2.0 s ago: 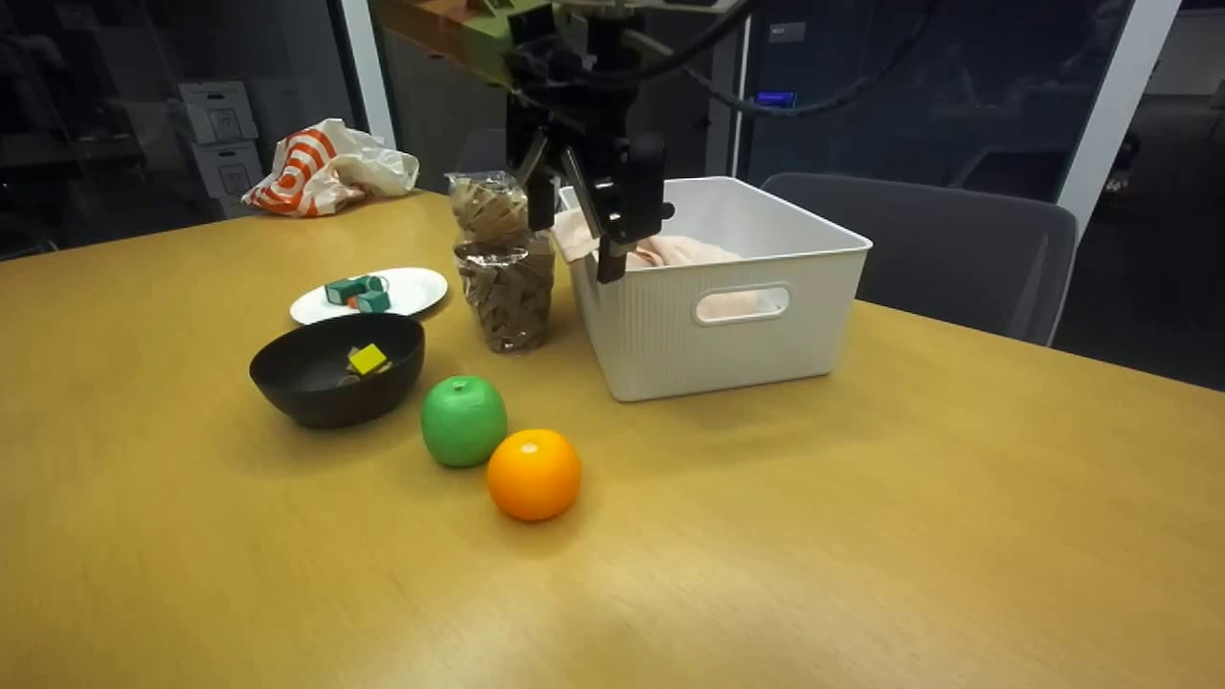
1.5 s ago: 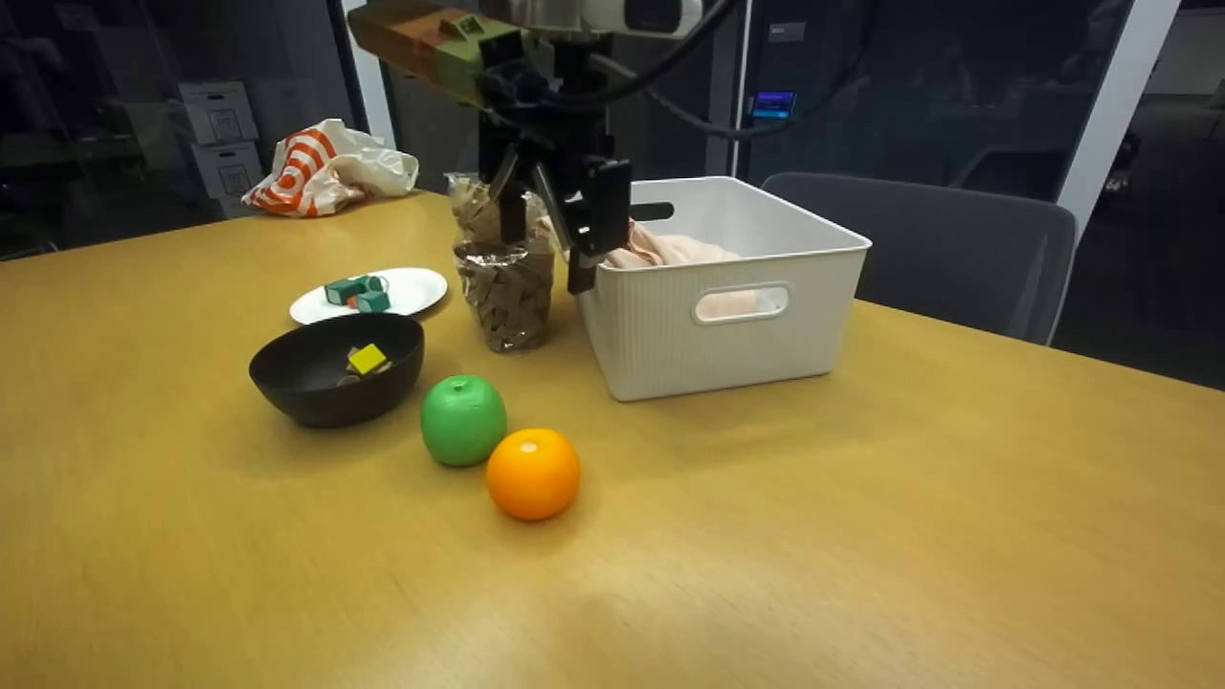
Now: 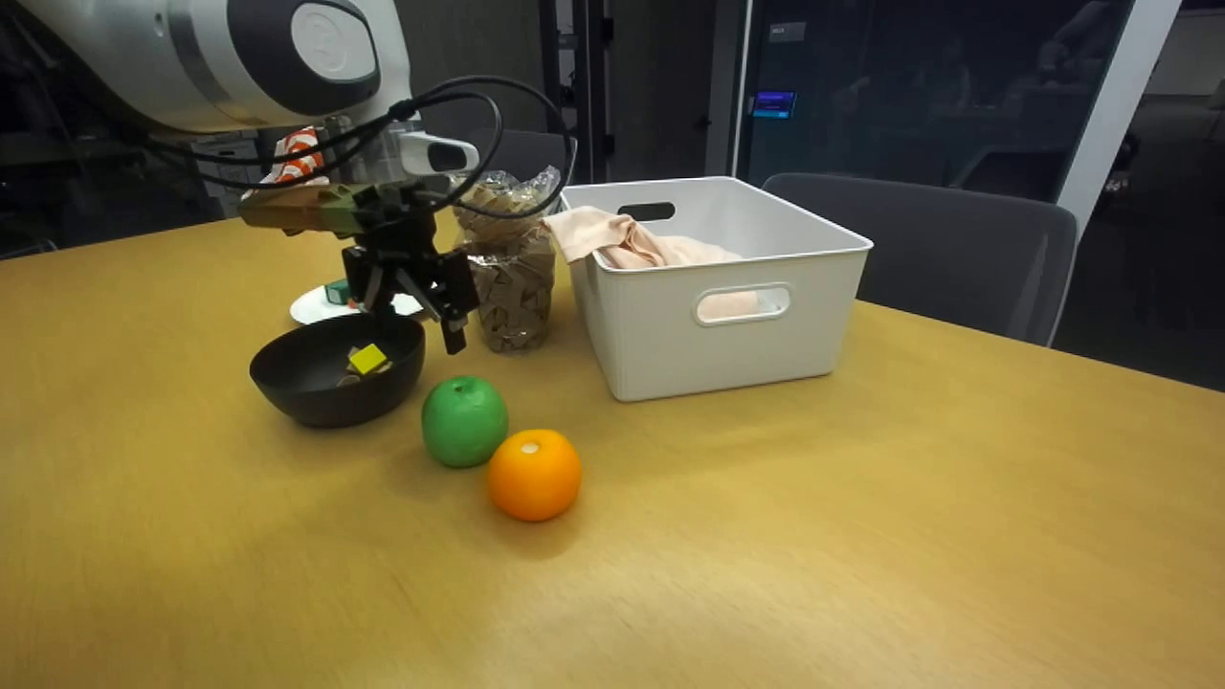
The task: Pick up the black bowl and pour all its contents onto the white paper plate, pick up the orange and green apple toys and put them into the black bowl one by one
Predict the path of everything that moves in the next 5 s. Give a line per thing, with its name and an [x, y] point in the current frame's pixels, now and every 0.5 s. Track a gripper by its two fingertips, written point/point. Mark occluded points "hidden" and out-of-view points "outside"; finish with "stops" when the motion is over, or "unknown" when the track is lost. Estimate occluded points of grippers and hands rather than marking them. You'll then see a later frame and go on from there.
black bowl: [337, 369] [337, 369] [340, 366] [348, 358] [356, 350] [313, 313] [281, 274] [320, 232] [367, 225] [375, 214] [387, 212]
gripper: [455, 350]/[395, 341] [457, 365]/[400, 348] [447, 373]/[412, 362] [433, 369]/[428, 367] [418, 358]/[414, 357] [369, 331]/[364, 330] [353, 255]/[349, 256] [378, 190]/[375, 192] [410, 183]/[407, 185] [395, 165]/[393, 167] [395, 163]/[394, 166]

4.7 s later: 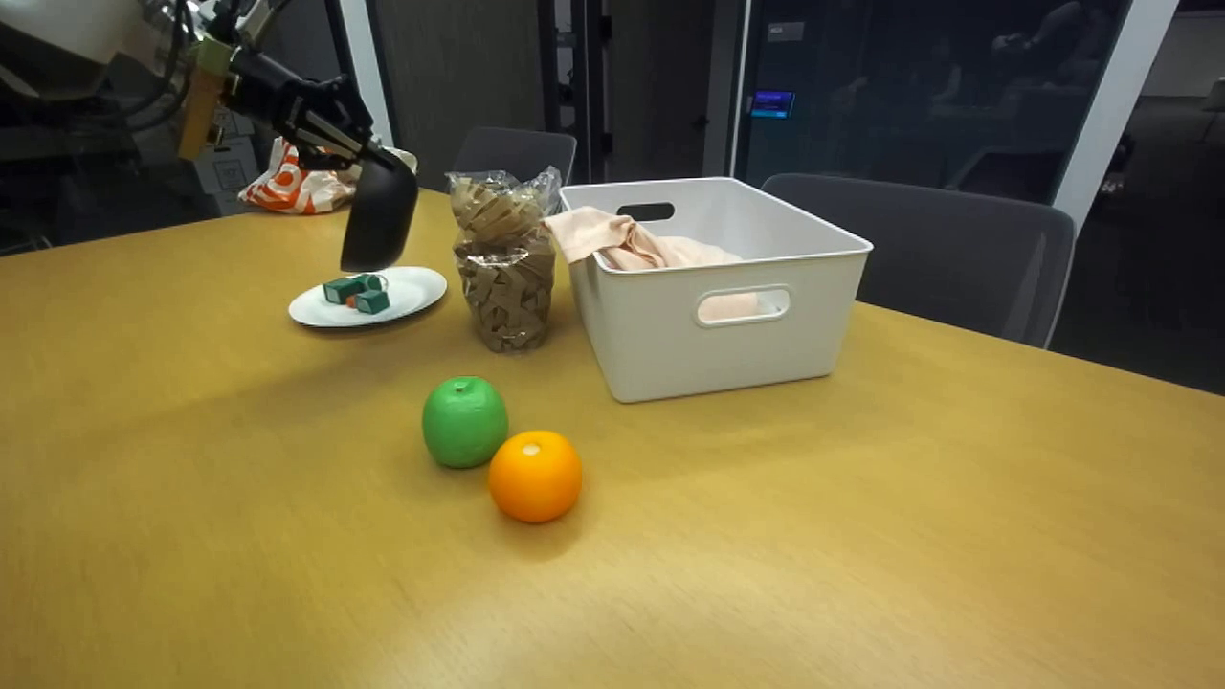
black bowl: [379, 212] [393, 212] [395, 208] [396, 203] [402, 180] [391, 182] [392, 154] [395, 128] [413, 154] [445, 163] [404, 195]
gripper: [395, 162]/[394, 165] [396, 162]/[395, 165] [393, 161]/[393, 164] [387, 148]/[387, 151] [385, 125]/[385, 128] [371, 128]/[371, 132] [370, 76]/[371, 80] [370, 69]/[371, 72] [399, 102]/[399, 105] [456, 103]/[455, 106] [447, 147]/[444, 149]

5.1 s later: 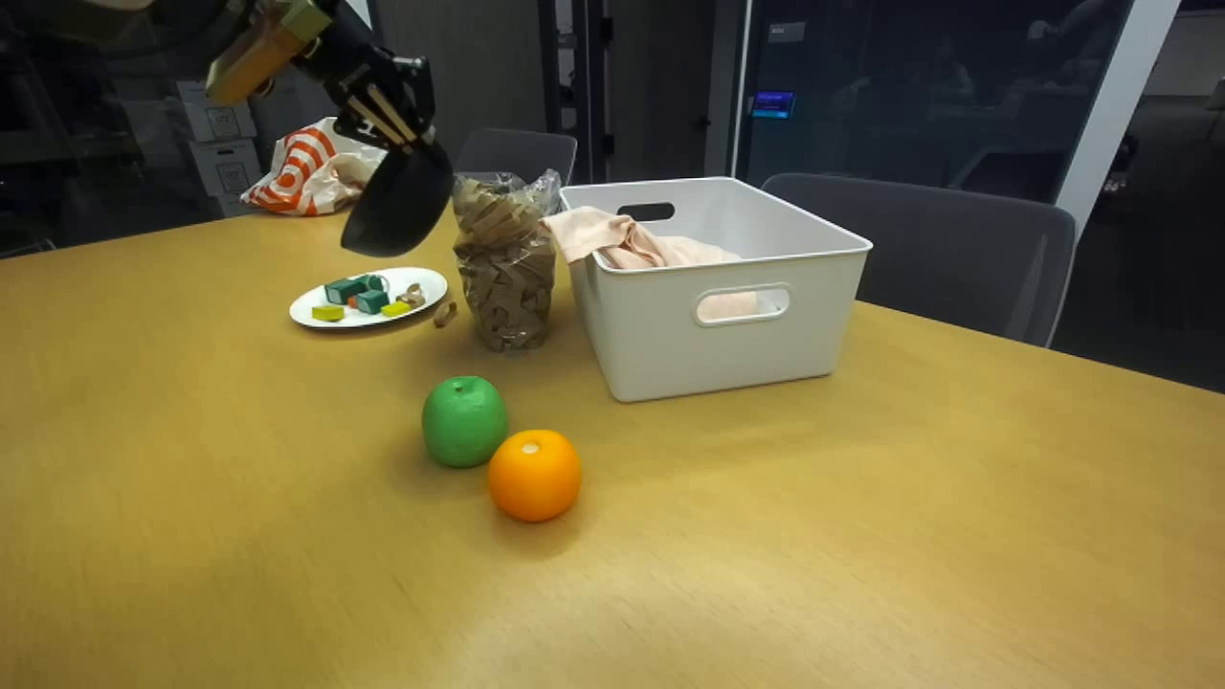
black bowl: [398, 199] [362, 247] [326, 295] [318, 327] [327, 348] stops
gripper: [442, 161]/[439, 163] [367, 256]/[362, 256] [368, 290]/[364, 290] [393, 320]/[390, 319] [396, 335]/[382, 332] [423, 331]/[369, 322] [441, 302]/[369, 293] [458, 303]/[387, 293] [497, 354]/[428, 334] [492, 377]/[427, 351] [493, 404]/[428, 377]

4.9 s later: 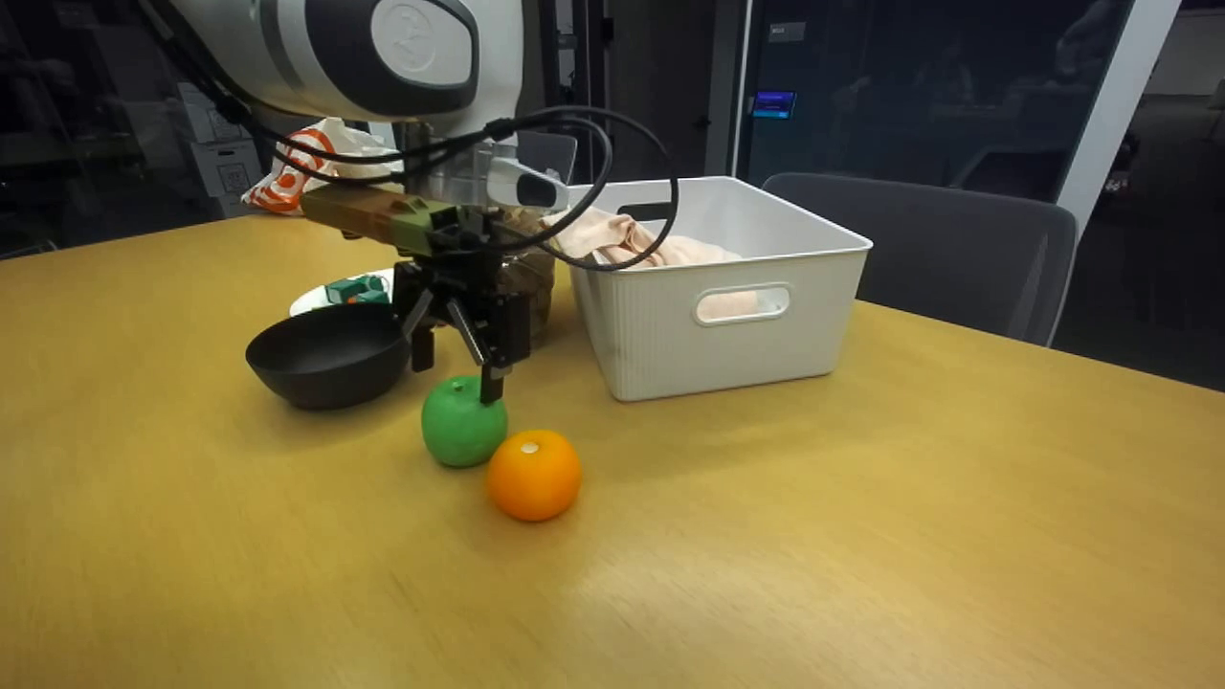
green toy apple: [463, 421] [455, 419] [454, 415] [421, 337] [356, 308] [354, 329] [356, 340] stops
toy orange: [534, 475] [534, 475] [534, 475] [534, 475] [534, 475] [534, 475] [534, 475] [534, 475] [534, 475] [525, 469] [514, 438]
gripper: [490, 401]/[426, 373] [495, 424]/[437, 400] [491, 420]/[436, 399] [459, 333]/[400, 323] [392, 300]/[330, 300] [390, 309]/[317, 312] [464, 324]/[394, 322] [577, 414]/[510, 386] [569, 457]/[508, 417] [558, 493]/[507, 453] [556, 473]/[507, 437]

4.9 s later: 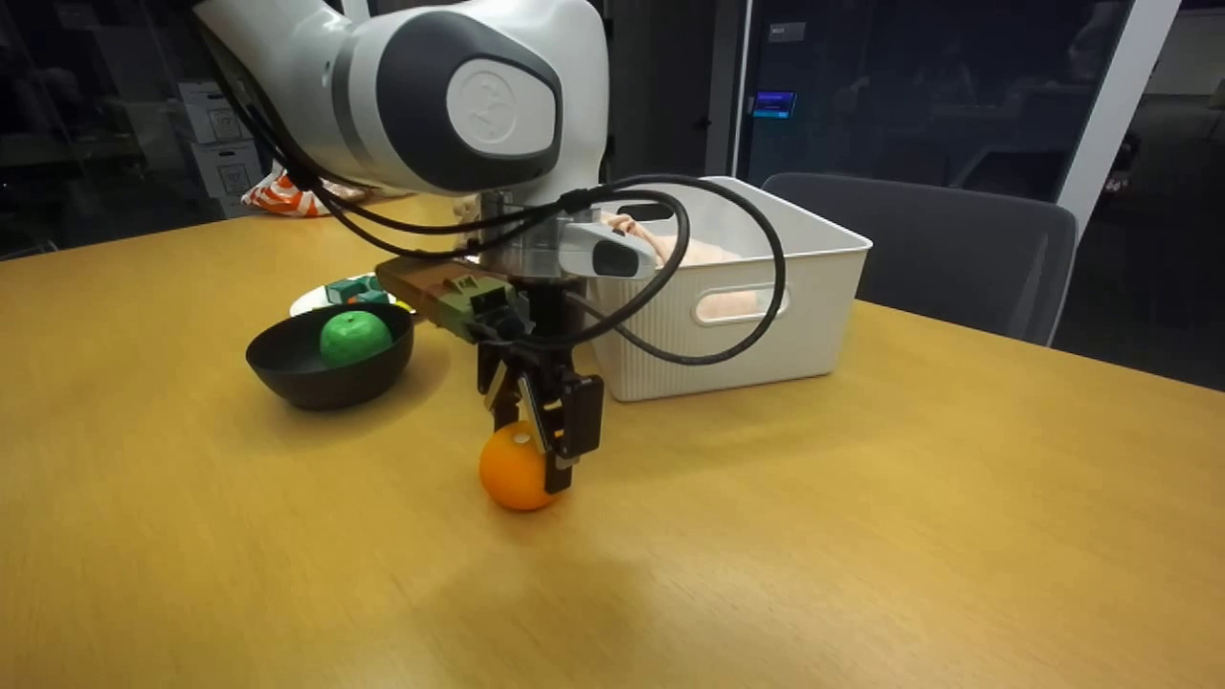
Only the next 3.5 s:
toy orange: [524, 465] [480, 367] [366, 308] [346, 335] [327, 362] [320, 373] stops
gripper: [557, 489]/[508, 451] [519, 379]/[465, 359] [404, 313]/[340, 306] [354, 322]/[283, 320] [363, 326]/[281, 327] [365, 294]/[279, 297] [367, 216]/[279, 222] [365, 212]/[277, 218]

